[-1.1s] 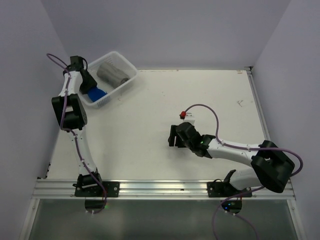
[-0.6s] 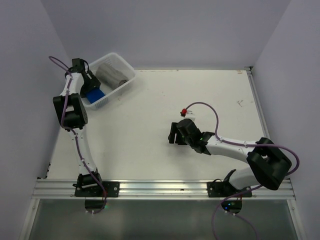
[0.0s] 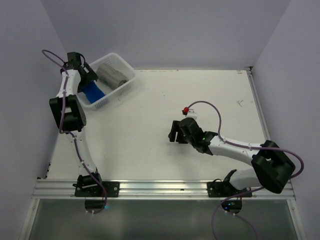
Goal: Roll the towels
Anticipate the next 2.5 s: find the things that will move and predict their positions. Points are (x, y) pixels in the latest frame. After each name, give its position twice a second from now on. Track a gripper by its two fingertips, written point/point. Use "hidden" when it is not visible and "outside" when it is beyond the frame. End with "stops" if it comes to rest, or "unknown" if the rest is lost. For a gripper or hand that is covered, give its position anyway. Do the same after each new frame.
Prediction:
robot's left gripper: (84, 90)/(96, 81) (81, 84)/(94, 74) (89, 88)/(106, 81) (106, 107)/(123, 105) (107, 106)/(124, 105) (104, 106)/(122, 104)
robot's right gripper: (169, 135)/(180, 136) (169, 134)/(182, 134) (180, 116)/(194, 117) (194, 104)/(211, 105) (199, 107)/(217, 110) (198, 110)/(216, 113)

